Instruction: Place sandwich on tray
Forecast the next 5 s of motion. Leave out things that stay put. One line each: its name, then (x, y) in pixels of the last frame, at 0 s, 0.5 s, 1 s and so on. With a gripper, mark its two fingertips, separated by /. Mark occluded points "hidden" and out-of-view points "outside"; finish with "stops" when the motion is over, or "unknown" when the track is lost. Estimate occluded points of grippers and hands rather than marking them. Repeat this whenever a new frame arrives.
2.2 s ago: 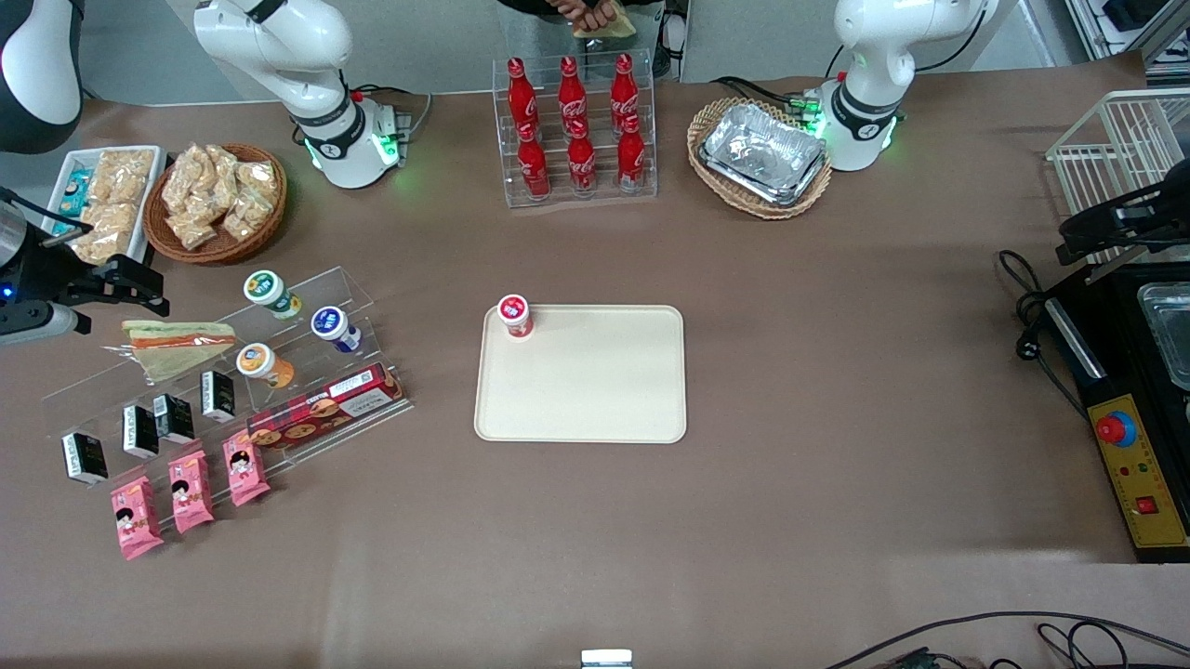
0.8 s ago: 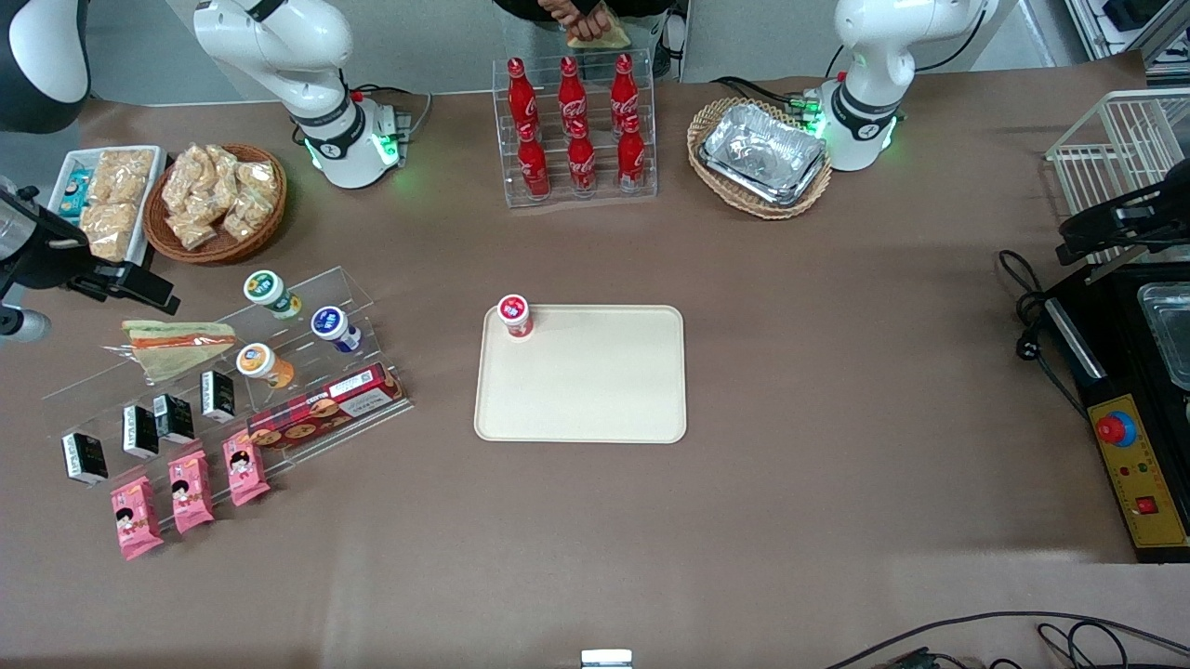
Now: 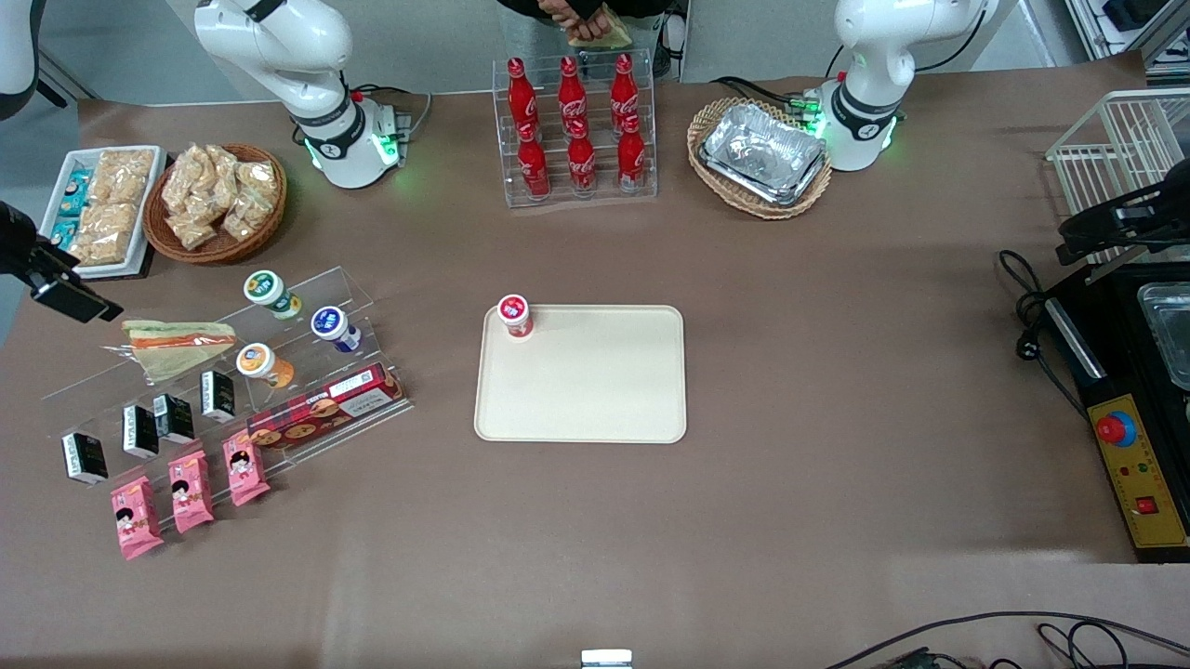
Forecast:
gripper: (79, 269)/(117, 314) (72, 276)/(93, 331) (86, 289)/(95, 346) (106, 292)/(110, 347) (131, 297)/(132, 348) (147, 298)/(146, 347) (155, 306)/(154, 354) (157, 315)/(154, 363) (161, 320)/(158, 367) (165, 325)/(163, 368) (169, 341)/(168, 361)

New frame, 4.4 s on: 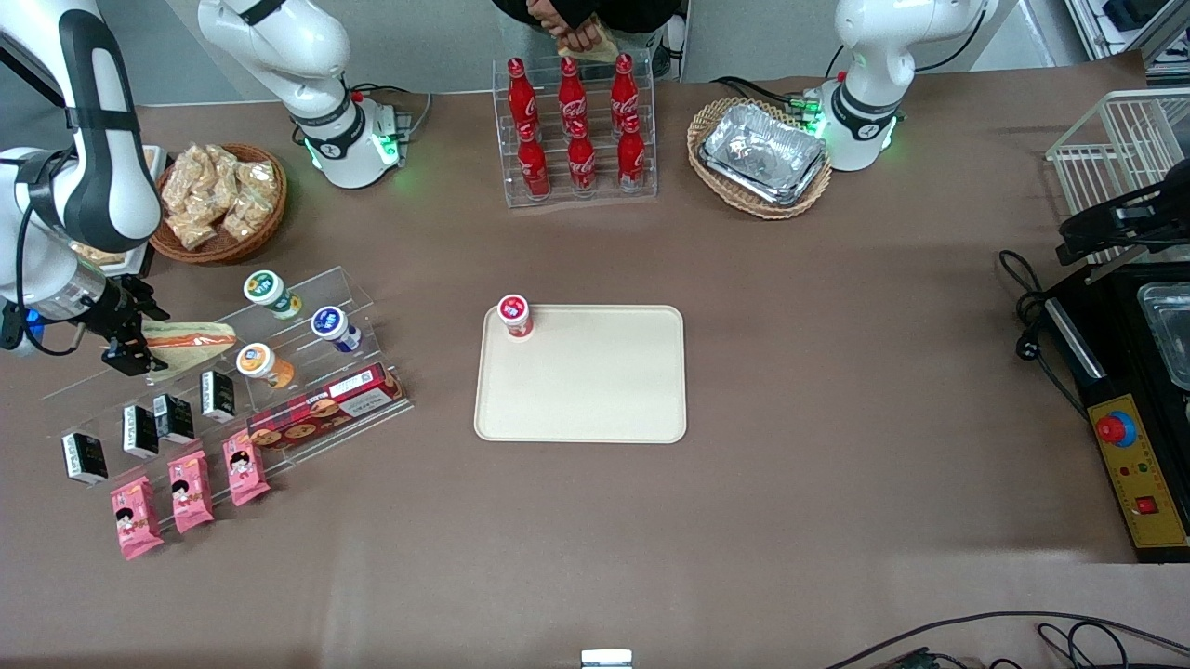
wrapped triangular sandwich: (178, 346) (172, 348) (164, 349) (134, 327) (237, 312) (410, 311) (526, 331) (566, 354) (578, 376) (574, 387) (570, 399)
gripper: (164, 322)/(162, 368) (169, 338)/(168, 363) (149, 345)/(147, 356) (110, 322)/(107, 335) (222, 306)/(218, 321) (401, 303)/(398, 317) (517, 323)/(515, 336) (556, 347)/(554, 359) (566, 369)/(565, 380) (562, 380)/(561, 390) (562, 394)/(561, 404)

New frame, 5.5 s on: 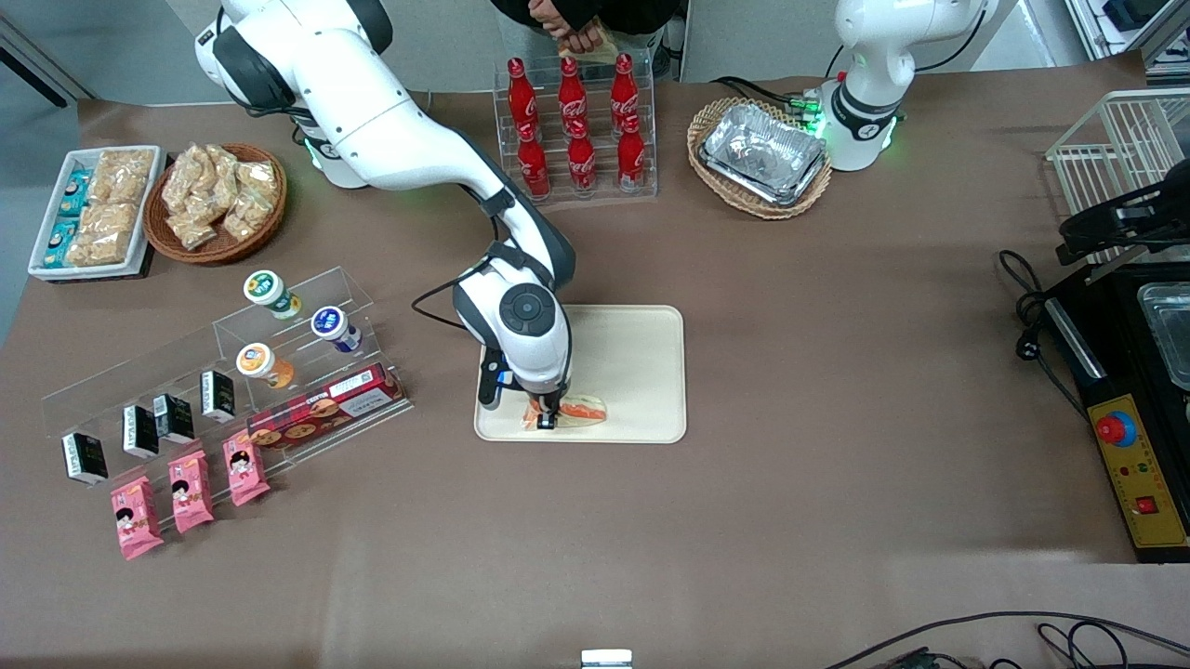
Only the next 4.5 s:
gripper: (556, 406)/(554, 416) (550, 413)/(548, 424) (549, 405)/(544, 437) (550, 404)/(542, 452) (545, 384)/(537, 434) (504, 358)/(502, 413) (359, 335)/(386, 388) (241, 323)/(290, 363) (155, 356)/(220, 370) (79, 351)/(152, 350)

